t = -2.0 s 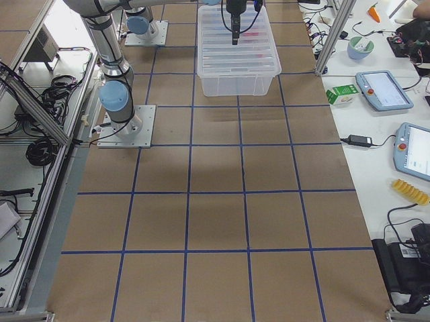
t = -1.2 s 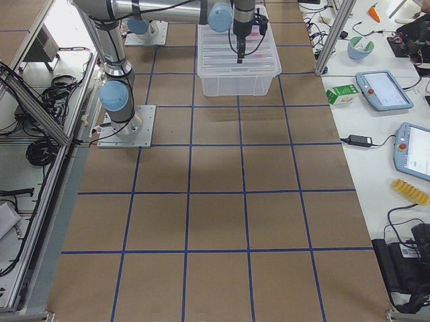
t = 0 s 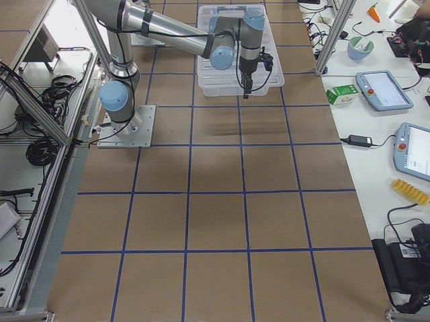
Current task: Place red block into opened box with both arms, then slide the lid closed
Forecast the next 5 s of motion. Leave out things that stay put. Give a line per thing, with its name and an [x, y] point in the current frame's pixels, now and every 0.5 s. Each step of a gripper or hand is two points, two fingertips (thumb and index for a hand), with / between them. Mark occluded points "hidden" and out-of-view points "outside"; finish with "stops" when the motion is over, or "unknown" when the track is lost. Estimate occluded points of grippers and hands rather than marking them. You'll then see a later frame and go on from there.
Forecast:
clear ribbed plastic lid: [239, 49] [239, 54] [240, 60] stops
robot's left gripper: outside outside outside outside outside/[227, 4] [232, 10]/[229, 15] [233, 17]/[230, 21] [234, 19]/[233, 21] [236, 4]/[235, 6] outside [231, 11]/[231, 14]
robot's right gripper: [243, 87]/[246, 99] [244, 98]/[245, 110] [244, 102]/[245, 115] [244, 103]/[246, 116] [245, 87]/[246, 100] [237, 55]/[238, 69] [235, 50]/[236, 64] [233, 48]/[235, 62] stops

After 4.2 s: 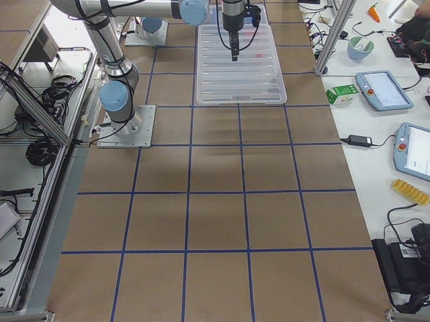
clear ribbed plastic lid: [240, 63] [240, 63] [240, 63] [240, 63] [240, 63] [240, 63] [240, 63] [240, 63] [240, 61] [239, 53] [238, 45]
robot's left gripper: outside [236, 2]/[236, 5] [230, 16]/[230, 19] [226, 27]/[226, 30] [225, 31]/[226, 34] [225, 33]/[225, 36] [225, 34]/[225, 38] [226, 31]/[226, 37] [230, 12]/[231, 20] outside outside
robot's right gripper: [233, 46]/[235, 60] [233, 47]/[235, 61] [233, 47]/[235, 61] [235, 52]/[237, 66] [235, 71]/[238, 87] [232, 82]/[235, 98] [229, 94]/[231, 110] [230, 110]/[232, 126] [230, 108]/[231, 124] [230, 102]/[231, 117] [232, 89]/[233, 104]

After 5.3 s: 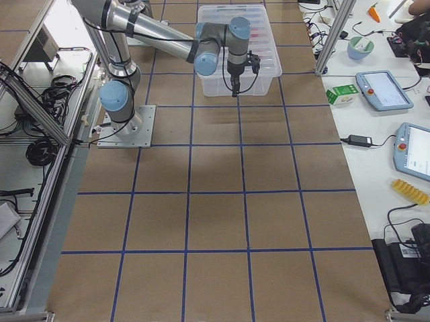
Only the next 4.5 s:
human hand: [411, 12]/[408, 9] outside outside outside [369, 5]/[363, 3] [394, 14]/[389, 12] outside outside outside outside
robot's right gripper: [233, 83]/[234, 97] [235, 80]/[237, 94] [238, 56]/[240, 70] [234, 41]/[235, 54] stops

